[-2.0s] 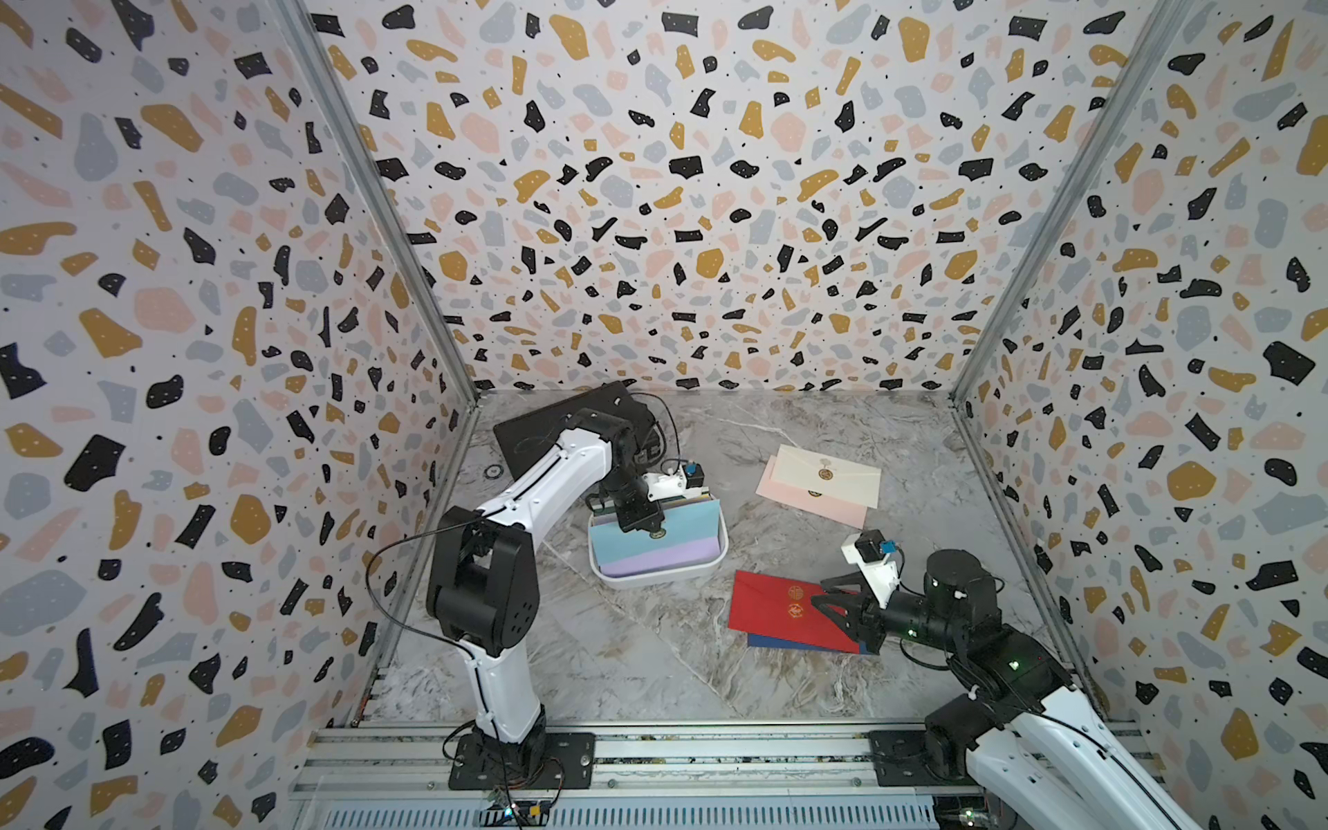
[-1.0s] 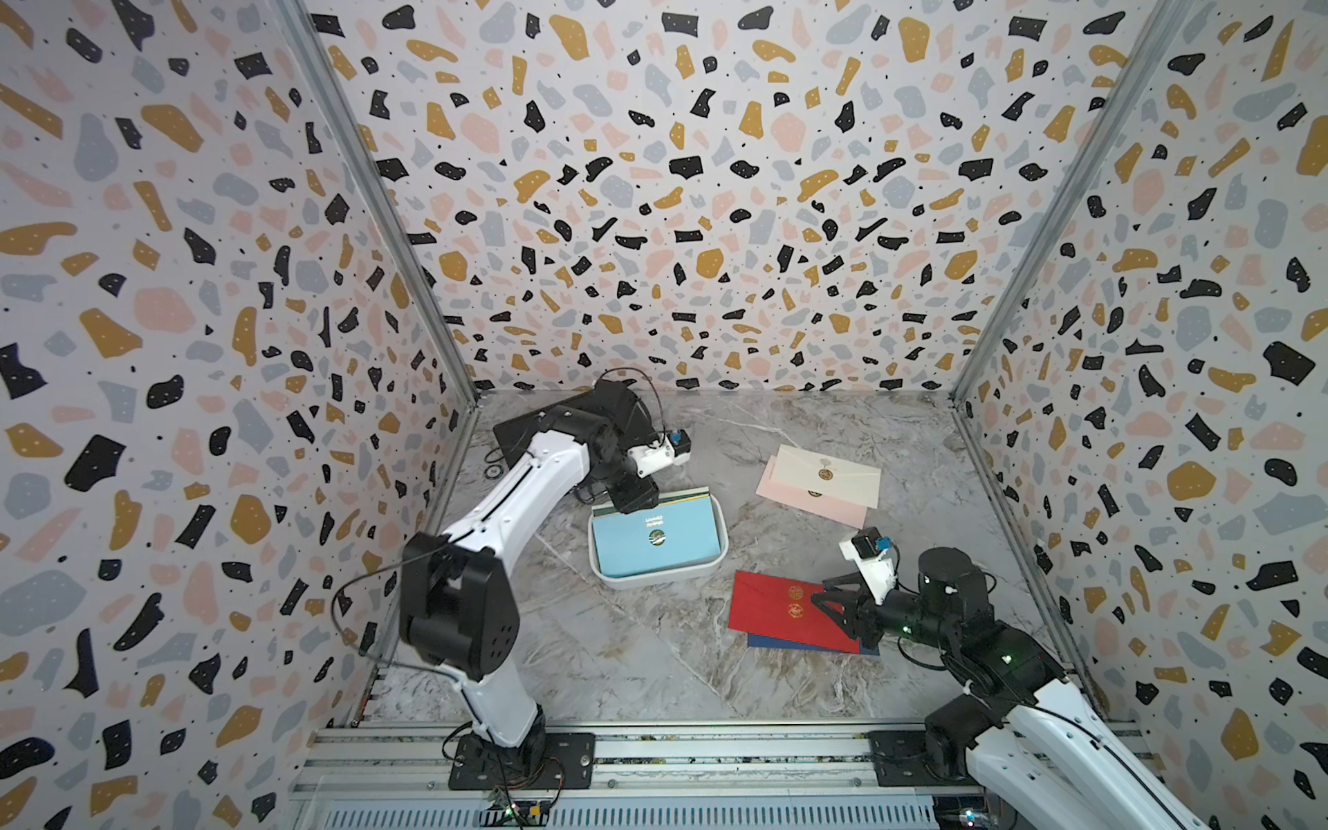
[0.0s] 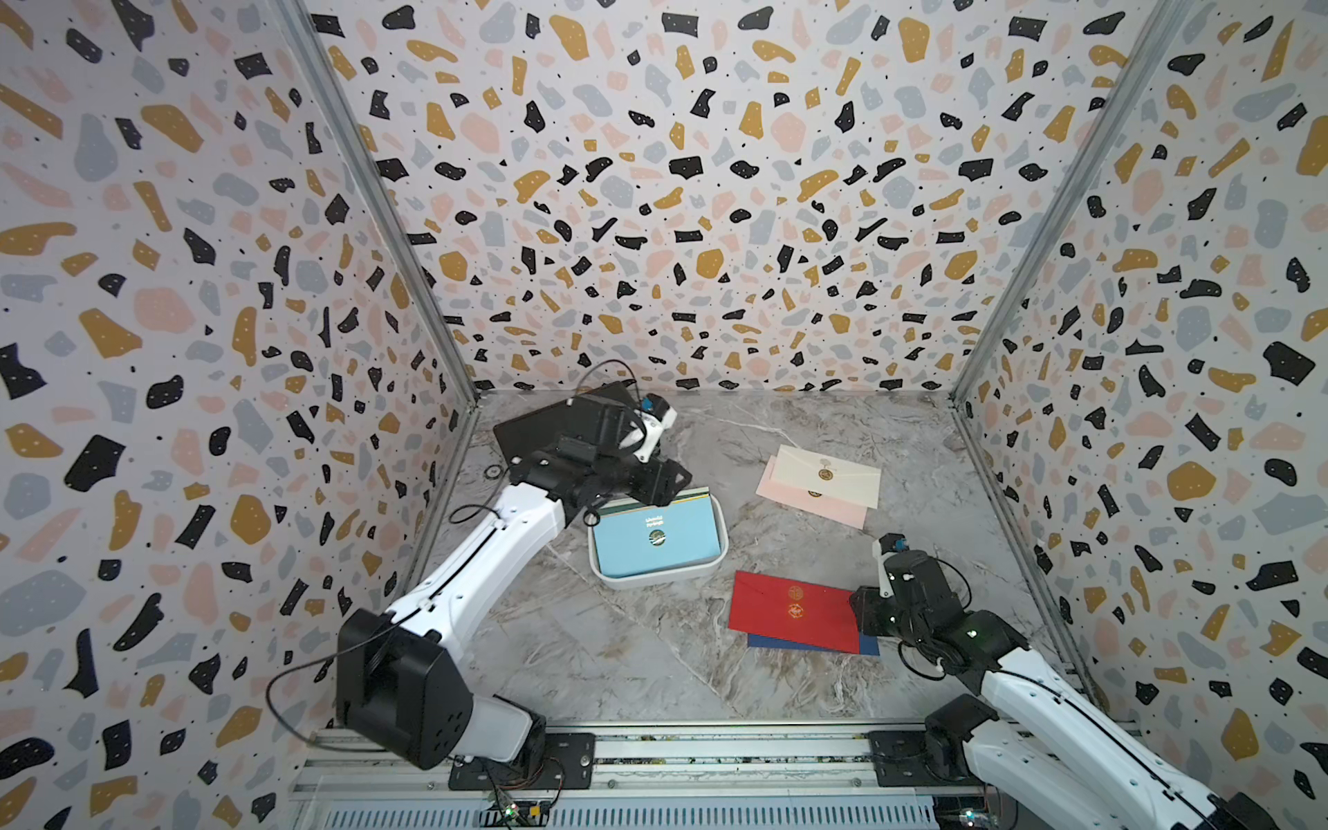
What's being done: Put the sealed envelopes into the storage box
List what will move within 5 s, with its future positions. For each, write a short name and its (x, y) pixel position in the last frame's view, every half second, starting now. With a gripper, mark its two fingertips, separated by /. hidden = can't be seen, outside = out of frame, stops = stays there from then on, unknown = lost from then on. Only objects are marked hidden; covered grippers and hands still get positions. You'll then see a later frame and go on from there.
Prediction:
red envelope: (795, 610) (795, 610) (795, 610) (795, 610) (795, 610) (793, 605) (794, 597) (793, 597) (791, 597) (772, 584) (748, 597)
left gripper: (670, 498)/(691, 475) (736, 603)/(751, 582) (739, 615)/(754, 594) (739, 616)/(753, 596) (739, 616)/(753, 596) (740, 616)/(755, 596) (741, 616)/(755, 596) (741, 616)/(755, 596) (737, 613)/(752, 589) (727, 573)/(749, 544) (738, 597)/(755, 579)
right gripper: (857, 589)/(851, 602) (863, 593)/(857, 610) (860, 593)/(852, 612) (858, 589)/(847, 609) (855, 583)/(840, 604) (850, 580)/(832, 597) (835, 572)/(827, 582) (835, 582)/(831, 591) (831, 582)/(827, 589) (809, 570)/(807, 578) (794, 584)/(792, 590)

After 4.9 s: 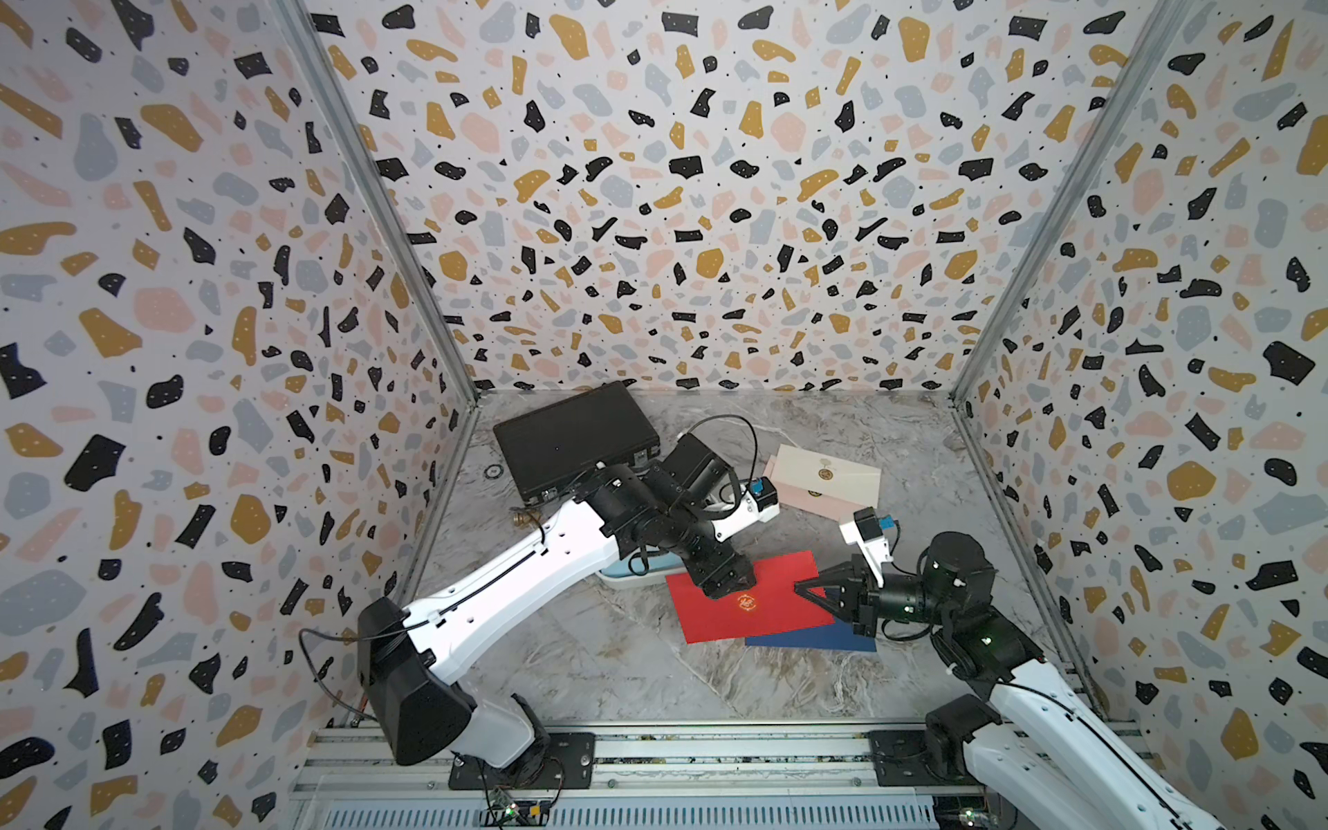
red envelope: (749, 596) (744, 601) (732, 596) (711, 575) (666, 514) (660, 530) stops
left gripper: (737, 596)/(757, 575) (742, 601)/(750, 589) (732, 593)/(738, 583) (713, 571)/(717, 560) (675, 515)/(671, 505) (670, 524)/(665, 513) (665, 516)/(660, 502) (656, 519)/(661, 497) (650, 542)/(675, 510) (658, 552)/(674, 521) (697, 598)/(714, 574)
right gripper: (795, 583)/(793, 589) (793, 585)/(791, 591) (798, 583)/(793, 597) (805, 582)/(796, 602) (811, 585)/(803, 602) (811, 585)/(803, 602) (811, 585)/(803, 602) (820, 585)/(810, 600) (844, 587)/(834, 598) (863, 587)/(857, 603) (868, 587)/(862, 603)

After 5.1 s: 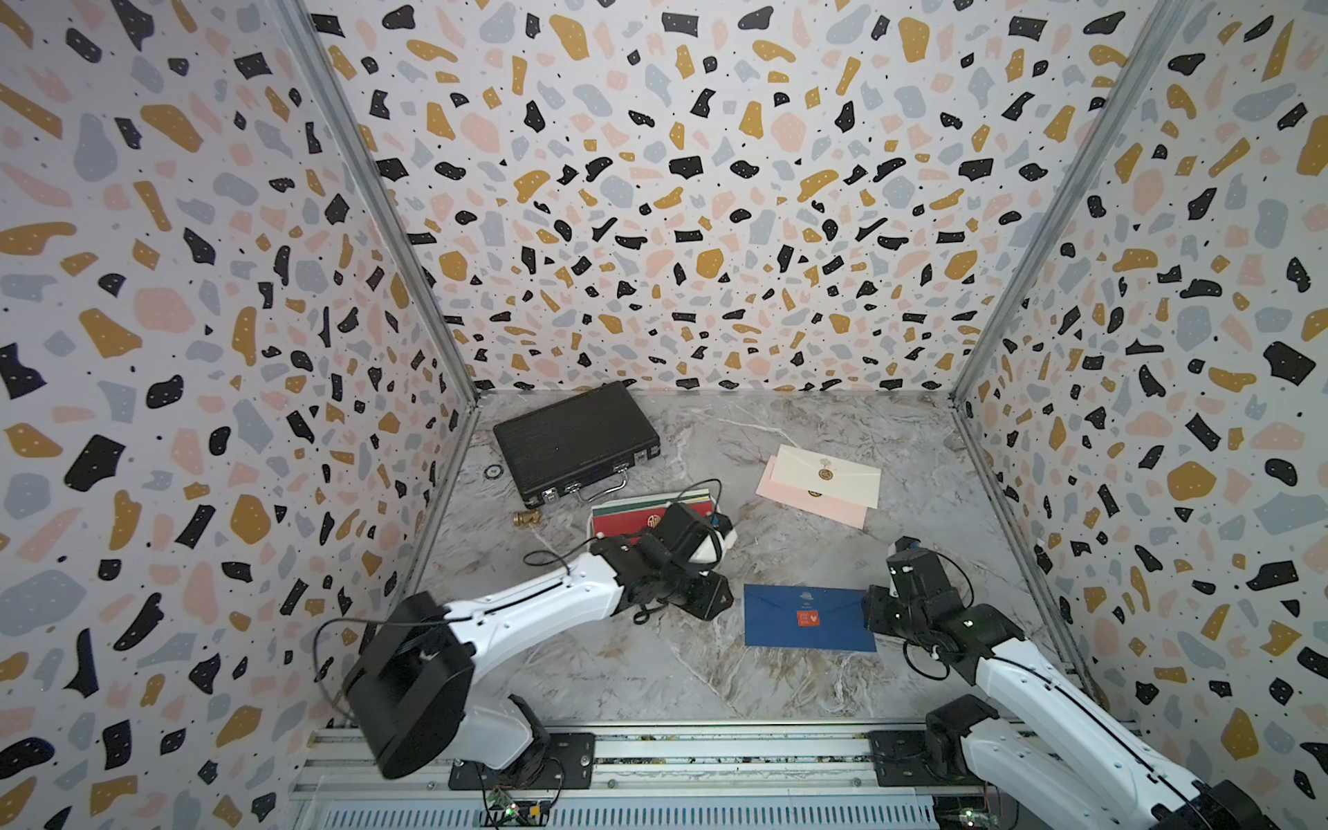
left gripper: (714, 618)/(733, 598) (751, 629)/(768, 602) (778, 631)/(795, 607) (803, 633)/(820, 612) (784, 631)/(797, 612) (780, 646)/(791, 628) (785, 652)/(794, 634) (790, 657)/(798, 640) stops
right gripper: (869, 587)/(863, 604) (871, 591)/(861, 610) (875, 587)/(863, 607) (878, 583)/(865, 604) (849, 633)/(867, 652) (837, 600)/(856, 617) (833, 606)/(853, 623) (830, 615)/(852, 632) stops

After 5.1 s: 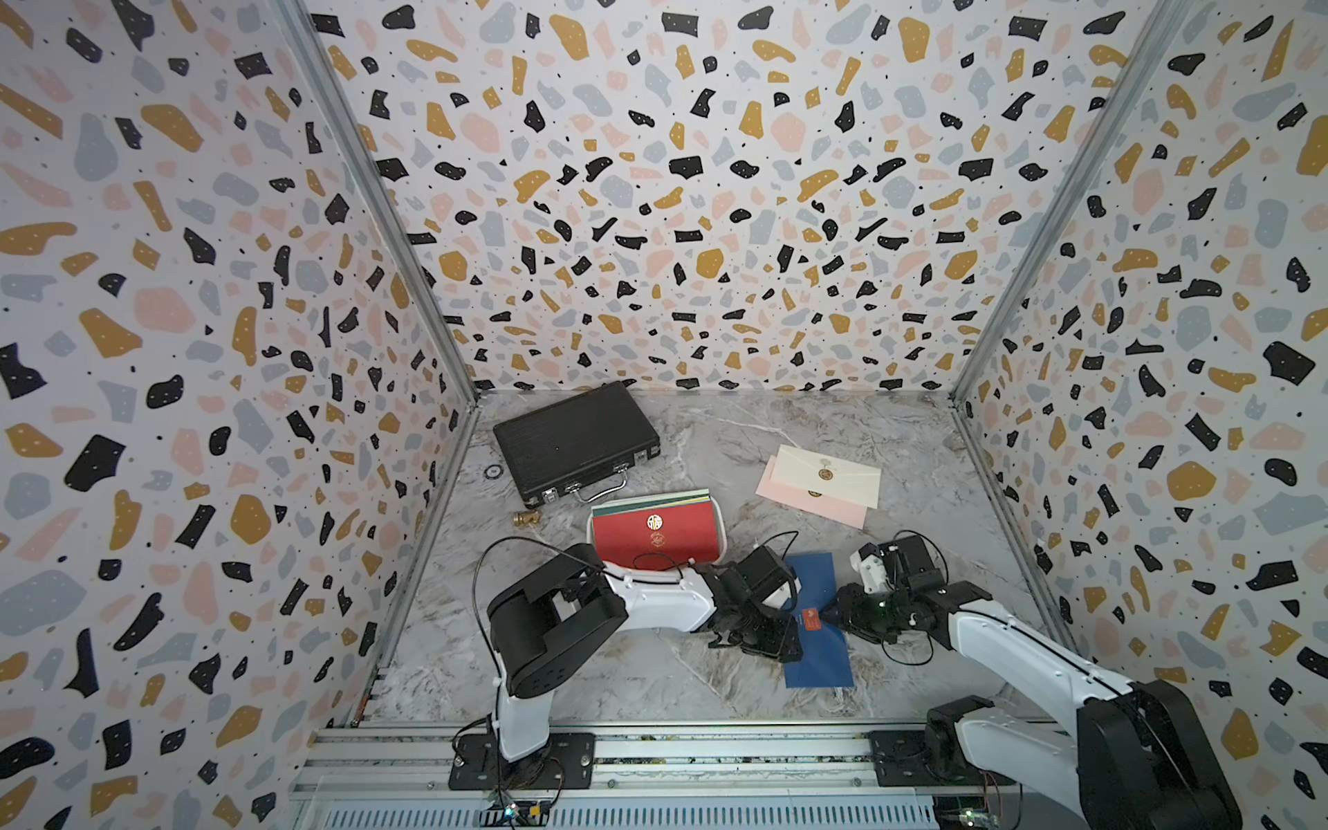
dark blue envelope: (811, 620) (811, 618) (803, 606) (790, 572) (766, 544) (737, 519) (707, 495) (660, 515) (650, 529) stops
left gripper: (793, 662)/(801, 645) (795, 662)/(803, 645) (778, 643)/(791, 622) (762, 617)/(771, 602) (740, 584)/(748, 571) (715, 547)/(723, 535) (691, 511)/(697, 498) (662, 523)/(660, 513) stops
right gripper: (820, 612)/(844, 629) (830, 616)/(840, 627) (826, 604)/(834, 614) (817, 576)/(822, 586) (813, 568)/(817, 577) (813, 573)/(815, 581) (813, 579)/(814, 586) (818, 589)/(818, 596) stops

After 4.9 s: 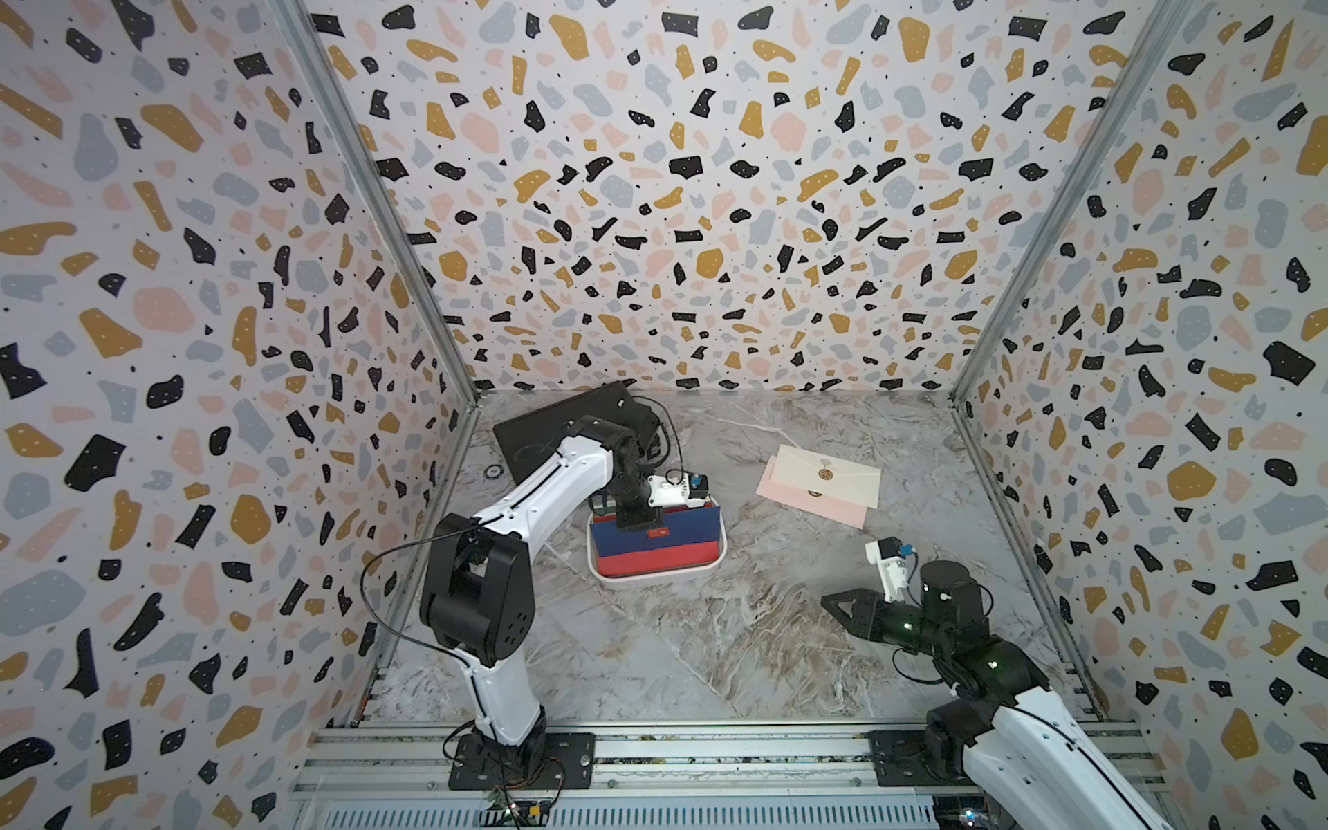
cream envelope: (826, 475) (826, 475) (826, 475) (826, 475) (826, 484) (829, 550) (840, 602) (848, 620) (830, 615) (801, 607) (795, 606)
pink envelope: (813, 490) (813, 490) (813, 490) (813, 490) (814, 499) (815, 569) (826, 623) (836, 642) (820, 638) (789, 632) (782, 631)
left gripper: (654, 525)/(650, 517) (658, 533)/(654, 517) (618, 552)/(633, 513) (619, 576)/(629, 536) (621, 596)/(627, 554) (623, 596)/(628, 554) (644, 600)/(655, 563) (697, 615)/(717, 591) (729, 622)/(745, 601) (730, 628)/(743, 607) (743, 626)/(757, 600)
right gripper: (822, 598)/(822, 604) (822, 598)/(822, 604) (830, 554)/(834, 564) (822, 503)/(827, 515) (816, 472)/(822, 484) (818, 539)/(823, 551) (837, 590)/(841, 603) (857, 606)/(860, 620) (839, 613)/(844, 626) (821, 597)/(829, 611) (830, 609)/(840, 625)

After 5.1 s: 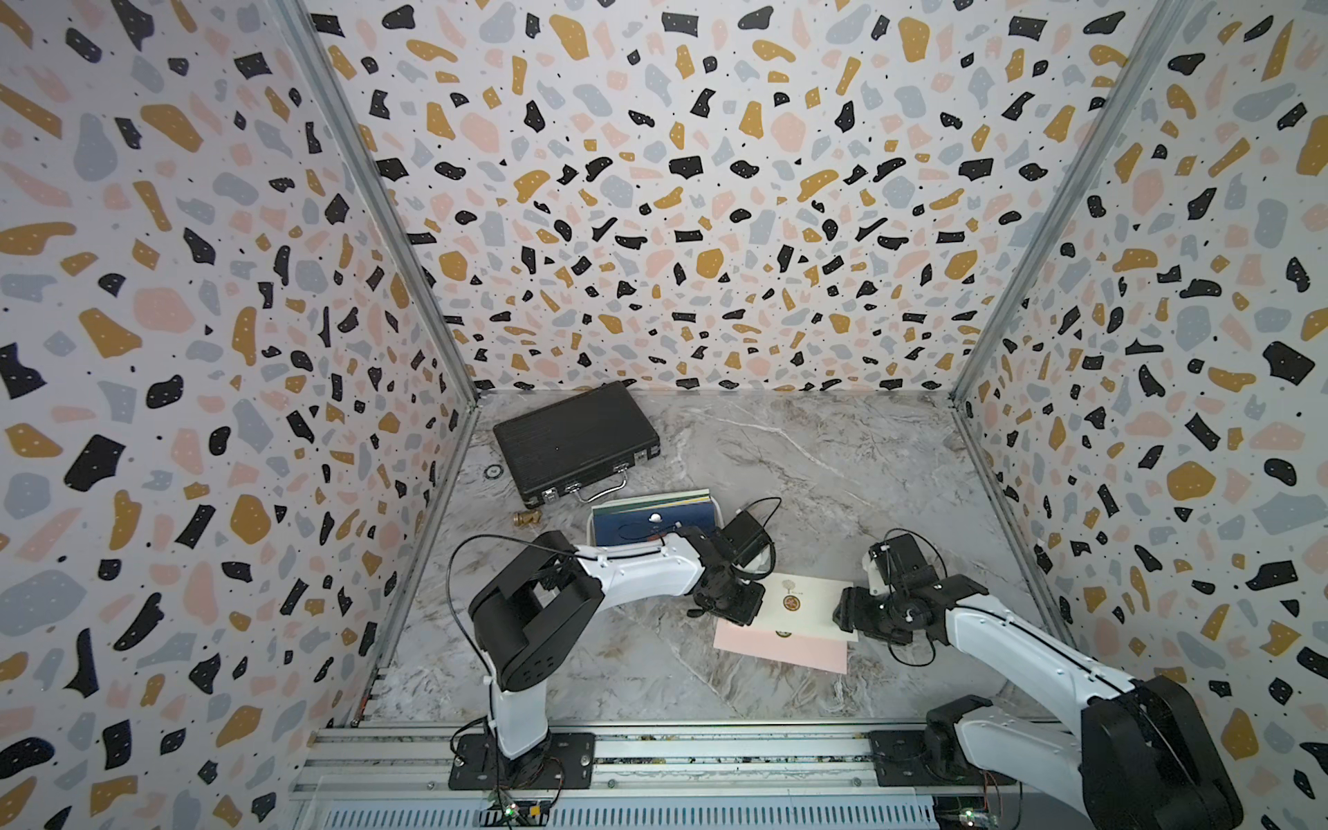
cream envelope: (795, 606) (793, 606) (784, 600) (783, 590) (761, 593) (733, 602) (724, 599) (695, 562) (655, 520) (650, 524) (653, 534)
left gripper: (747, 625)/(761, 598) (747, 627)/(761, 600) (747, 627)/(761, 600) (747, 624)/(761, 598) (730, 607)/(750, 583) (712, 593)/(735, 573) (716, 598)/(725, 588) (694, 559)/(699, 548) (656, 514)/(654, 504) stops
right gripper: (834, 614)/(844, 631) (826, 606)/(847, 625) (822, 598)/(830, 608) (823, 590)/(828, 599) (811, 592)/(814, 599) (795, 599)/(797, 605) (799, 598)/(798, 608) (811, 583)/(803, 604) stops

